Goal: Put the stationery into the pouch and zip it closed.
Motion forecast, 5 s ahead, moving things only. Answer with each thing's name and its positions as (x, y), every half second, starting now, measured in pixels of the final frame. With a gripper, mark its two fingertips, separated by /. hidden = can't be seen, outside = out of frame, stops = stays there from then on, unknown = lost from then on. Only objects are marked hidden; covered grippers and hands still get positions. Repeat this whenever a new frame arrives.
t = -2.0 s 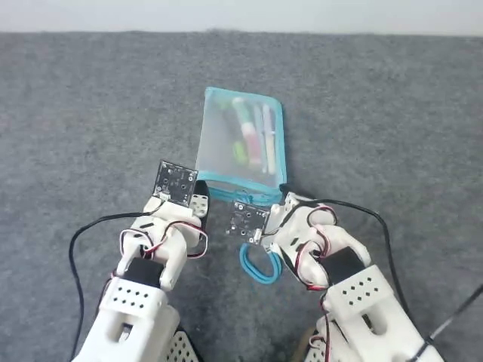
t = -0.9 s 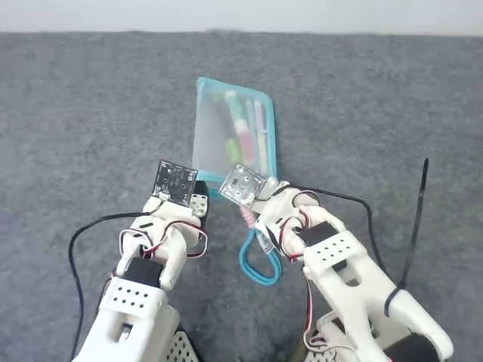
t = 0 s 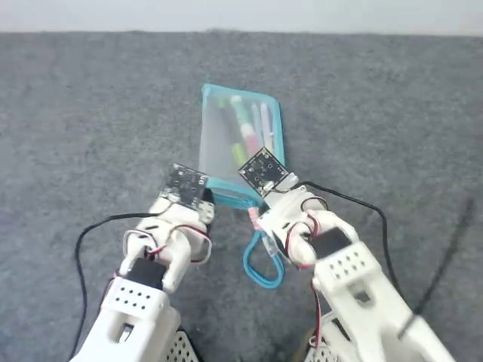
blue-trimmed mesh zipper pouch: (242, 146) (244, 147) (243, 147) (249, 156) (255, 166) (241, 164) (229, 162) (226, 161) (226, 161) (229, 159) (237, 157)
green and white glue stick: (242, 117) (243, 118) (242, 118) (251, 128) (259, 138) (249, 136) (238, 133) (236, 132) (236, 132) (236, 131) (240, 130)
pink eraser: (254, 151) (257, 152) (256, 152) (261, 162) (266, 172) (253, 170) (242, 166) (241, 166) (241, 166) (244, 164) (251, 162)
pen with green cap: (232, 134) (233, 134) (232, 134) (239, 143) (245, 153) (234, 151) (224, 148) (223, 148) (223, 148) (224, 147) (229, 146)
light blue pen: (260, 139) (262, 140) (261, 140) (268, 150) (275, 161) (263, 160) (252, 156) (251, 155) (251, 155) (253, 153) (258, 151)
white pen: (268, 138) (270, 139) (269, 139) (276, 151) (283, 163) (272, 161) (261, 158) (260, 157) (260, 157) (261, 154) (267, 151)
left gripper: (205, 183)/(209, 186) (209, 185)/(213, 187) (209, 185)/(213, 187) (210, 179)/(218, 186) (210, 174)/(223, 185) (192, 171)/(203, 182) (177, 169)/(187, 179) (175, 169)/(186, 179) (175, 169)/(186, 179) (180, 170)/(191, 179) (190, 171)/(201, 181)
right gripper: (269, 192)/(278, 186) (267, 192)/(276, 185) (250, 189)/(259, 182) (251, 196)/(261, 188) (252, 204)/(262, 194) (251, 208)/(262, 198) (256, 206)/(267, 196) (270, 194)/(283, 185) (247, 216)/(259, 205) (234, 224)/(243, 215) (232, 220)/(239, 214)

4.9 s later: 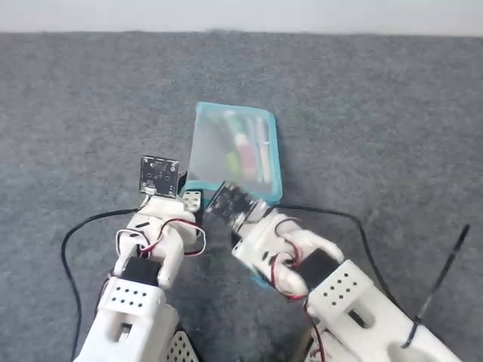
blue-trimmed mesh zipper pouch: (233, 156) (251, 162) (260, 175) (243, 167) (235, 164) (235, 164) (235, 164) (235, 164) (238, 162) (248, 154) (256, 138)
green and white glue stick: (236, 129) (254, 133) (278, 149) (259, 141) (250, 137) (250, 138) (250, 138) (250, 138) (250, 137) (257, 132) (264, 115)
pink eraser: (248, 161) (264, 164) (275, 182) (258, 173) (250, 170) (250, 170) (251, 170) (250, 170) (252, 168) (260, 164) (269, 152)
pen with green cap: (226, 146) (242, 149) (262, 164) (242, 155) (234, 152) (235, 152) (235, 152) (234, 152) (235, 151) (244, 145) (251, 131)
light blue pen: (255, 150) (272, 155) (288, 174) (270, 165) (262, 161) (262, 161) (263, 161) (262, 161) (263, 160) (271, 154) (279, 139)
white pen: (263, 150) (281, 155) (297, 176) (280, 166) (271, 163) (271, 163) (271, 164) (271, 163) (272, 161) (280, 155) (288, 141)
left gripper: (187, 170)/(198, 180) (203, 173)/(214, 183) (205, 174)/(215, 184) (187, 170)/(197, 181) (179, 169)/(190, 179) (181, 170)/(191, 179) (181, 170)/(192, 179) (181, 170)/(192, 179) (185, 170)/(196, 179) (196, 169)/(207, 176) (192, 165)/(209, 168)
right gripper: (230, 222)/(237, 215) (241, 215)/(247, 210) (232, 225)/(236, 221) (221, 217)/(226, 213) (217, 220)/(223, 212) (221, 226)/(230, 211) (237, 222)/(249, 203) (254, 213)/(270, 192) (255, 203)/(267, 185) (271, 188)/(278, 182) (282, 174)/(287, 171)

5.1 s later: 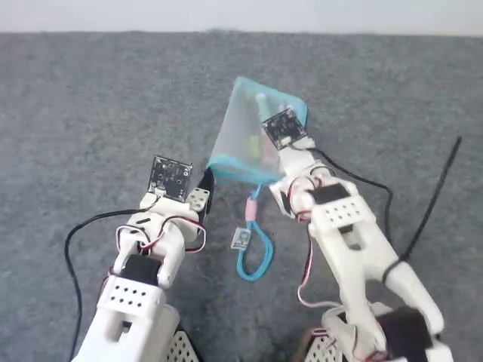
blue-trimmed mesh zipper pouch: (257, 134) (270, 115) (272, 125) (267, 132) (263, 138) (258, 145) (260, 144) (268, 140) (278, 140) (284, 143) (279, 156)
green and white glue stick: (265, 112) (284, 90) (285, 105) (280, 110) (275, 116) (269, 121) (272, 121) (275, 118) (280, 117) (284, 117) (281, 122)
pink eraser: (270, 149) (288, 129) (290, 140) (284, 145) (278, 150) (272, 155) (276, 155) (282, 152) (290, 151) (293, 154) (292, 162)
pen with green cap: (253, 128) (272, 107) (272, 118) (267, 125) (261, 131) (256, 138) (258, 137) (264, 132) (271, 132) (275, 134) (273, 140)
light blue pen: (281, 137) (296, 118) (298, 131) (293, 138) (288, 144) (282, 151) (285, 150) (293, 145) (301, 144) (306, 144) (302, 148)
white pen: (289, 139) (302, 122) (304, 135) (300, 141) (295, 147) (291, 153) (294, 152) (302, 147) (309, 145) (313, 144) (310, 149)
left gripper: (192, 164)/(210, 166) (207, 177)/(237, 189) (229, 189)/(258, 203) (224, 187)/(245, 197) (219, 185)/(232, 191) (214, 183)/(220, 186) (191, 176)/(196, 178) (191, 175)/(195, 178) (202, 175)/(216, 182) (202, 170)/(232, 186) (202, 171)/(232, 183)
right gripper: (284, 171)/(289, 168) (291, 153)/(296, 150) (291, 165)/(296, 162) (287, 171)/(292, 168) (283, 178)/(288, 175) (279, 184)/(285, 181) (282, 182)/(288, 179) (298, 176)/(303, 173) (303, 177)/(309, 174) (298, 184)/(303, 181) (293, 193)/(303, 187)

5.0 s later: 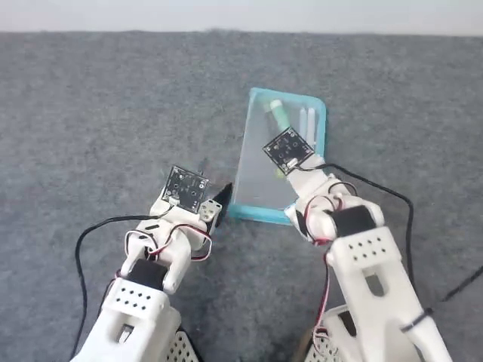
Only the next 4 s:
left gripper: (202, 171)/(232, 183) (202, 171)/(219, 177) (198, 170)/(214, 173) (170, 157)/(186, 158) (125, 149)/(140, 145) (142, 156)/(158, 153) (155, 161)/(171, 159) (160, 182)/(176, 181) (164, 218)/(180, 217)
right gripper: (293, 193)/(303, 187) (294, 198)/(307, 189) (295, 209)/(309, 201) (294, 224)/(308, 216) (307, 226)/(321, 219) (319, 231)/(332, 223) stops

